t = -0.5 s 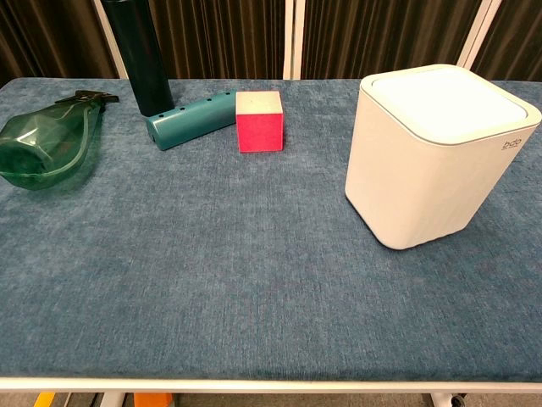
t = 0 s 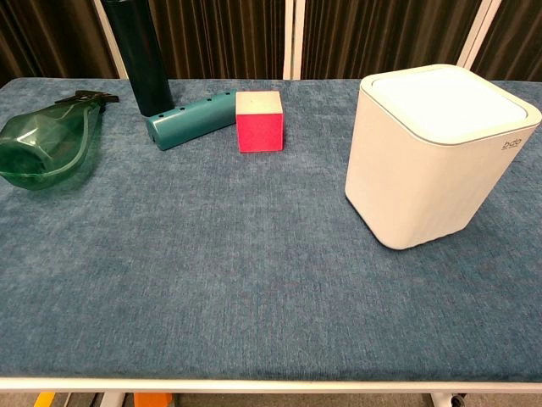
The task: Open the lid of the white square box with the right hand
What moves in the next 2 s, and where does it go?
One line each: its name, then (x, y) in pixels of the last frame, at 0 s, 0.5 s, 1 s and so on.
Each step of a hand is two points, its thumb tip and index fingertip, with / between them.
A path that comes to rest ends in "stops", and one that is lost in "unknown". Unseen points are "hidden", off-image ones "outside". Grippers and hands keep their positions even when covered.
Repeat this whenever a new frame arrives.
white square box with hinged lid: (433, 151) (433, 151) (427, 151) (429, 150) (427, 138)
black right robot hand: outside (540, 131)/(495, 86) (503, 147)/(455, 120) (535, 120)/(496, 74) outside

